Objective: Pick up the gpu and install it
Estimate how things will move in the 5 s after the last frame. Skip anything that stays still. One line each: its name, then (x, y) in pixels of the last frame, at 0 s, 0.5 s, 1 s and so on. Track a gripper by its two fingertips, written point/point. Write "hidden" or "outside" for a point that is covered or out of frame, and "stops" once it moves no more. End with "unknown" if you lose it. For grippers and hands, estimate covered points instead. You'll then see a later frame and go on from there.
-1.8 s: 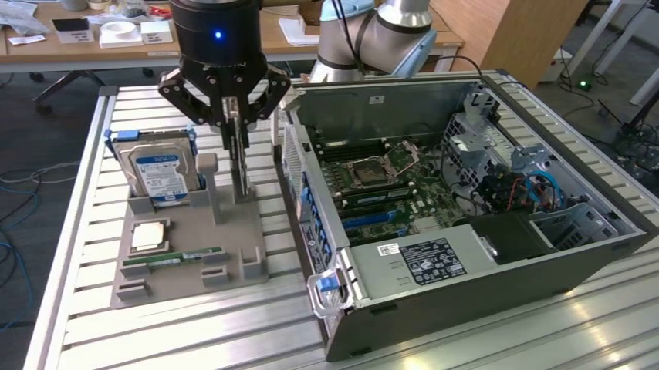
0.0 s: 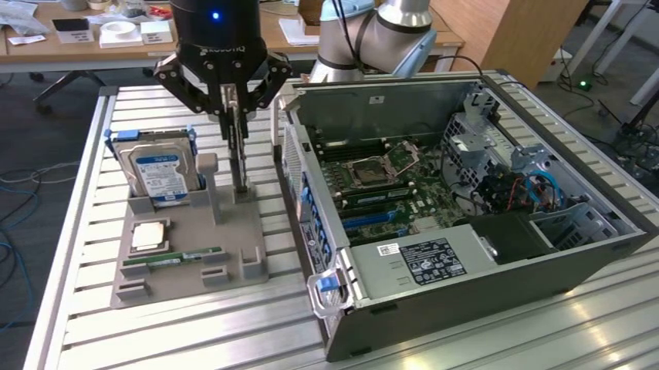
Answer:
graphics card: (236, 144) (237, 141) (239, 139) (241, 136) (242, 134) (247, 132) (255, 131) (264, 130) (276, 128) (289, 127) (302, 126)
gripper: (242, 134)/(227, 135) (241, 130)/(227, 131) (241, 128)/(227, 129) (241, 128)/(227, 129) (246, 128)/(231, 129) (253, 127)/(238, 128) (259, 126)/(245, 127) (268, 125)/(254, 126) (279, 124)/(265, 125) (291, 123)/(278, 124) (303, 121)/(290, 122)

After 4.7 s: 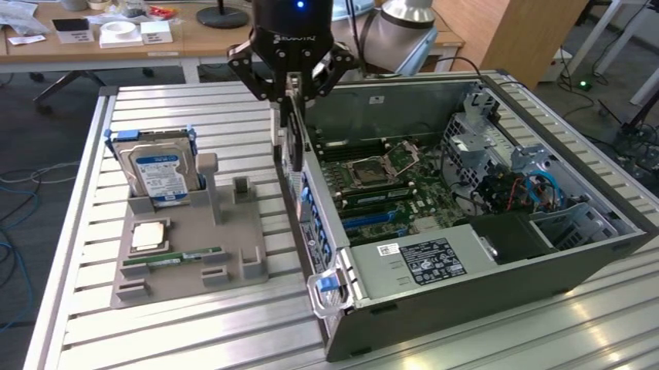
graphics card: (295, 126) (307, 125) (319, 124) (332, 123) (344, 122) (355, 121) (362, 120) (368, 119) (374, 118) stops
gripper: (296, 122)/(283, 123) (308, 121)/(295, 121) (319, 119)/(306, 120) (332, 118)/(319, 119) (343, 117)/(331, 117) (355, 116)/(343, 116) (358, 115)/(346, 116) (364, 115)/(352, 115) (370, 114)/(358, 115) stops

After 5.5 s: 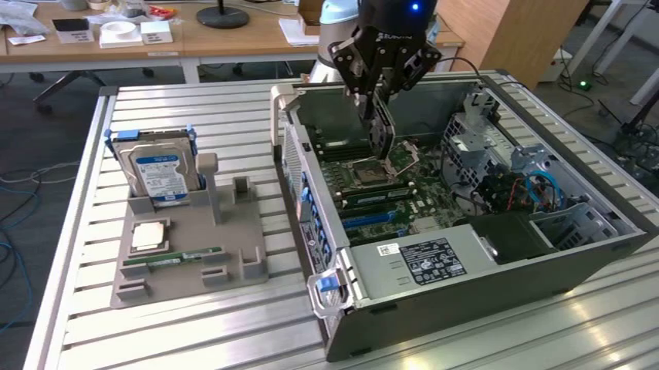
graphics card: (379, 118) (383, 117) (384, 117) (384, 117) (386, 117) (387, 117) (389, 117) (391, 117) (393, 117) (397, 117) (400, 117)
gripper: (376, 114)/(364, 114) (380, 113)/(368, 114) (380, 113)/(369, 114) (381, 113)/(369, 114) (383, 113)/(371, 114) (383, 113)/(371, 114) (384, 113)/(372, 114) (387, 113)/(375, 113) (390, 112)/(379, 113) (394, 112)/(382, 113) (397, 112)/(386, 113)

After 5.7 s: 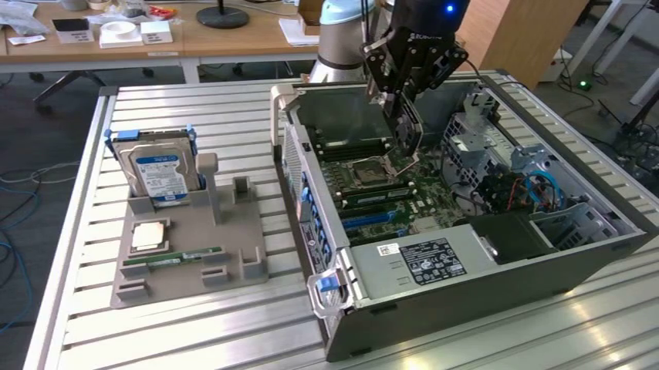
graphics card: (405, 116) (406, 116) (408, 116) (409, 115) (411, 115) (415, 115) (419, 114) (423, 114) (426, 114) stops
gripper: (401, 112)/(390, 112) (401, 112)/(390, 112) (403, 111)/(392, 112) (405, 111)/(394, 112) (408, 111)/(396, 112) (412, 111)/(401, 111) (417, 110)/(405, 111) (420, 110)/(409, 111) (424, 110)/(413, 111) (427, 110)/(416, 110) (430, 109)/(419, 110)

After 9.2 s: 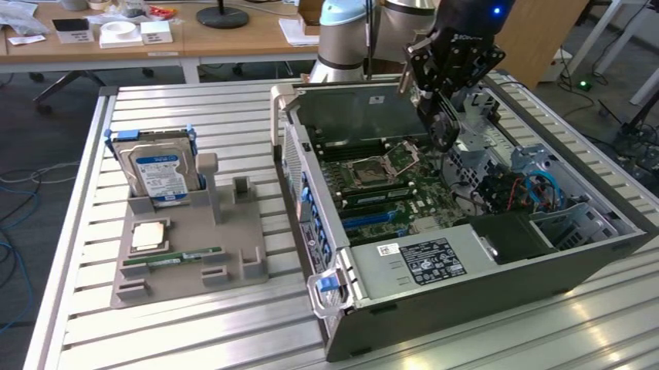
graphics card: (438, 112) (442, 112) (447, 111) (452, 111) (457, 110) (462, 110) (466, 109) stops
gripper: (436, 109)/(425, 109) (440, 108)/(429, 109) (446, 108)/(435, 109) (452, 107)/(442, 108) (457, 107)/(447, 107) (463, 106)/(453, 107) (466, 106)/(456, 107) stops

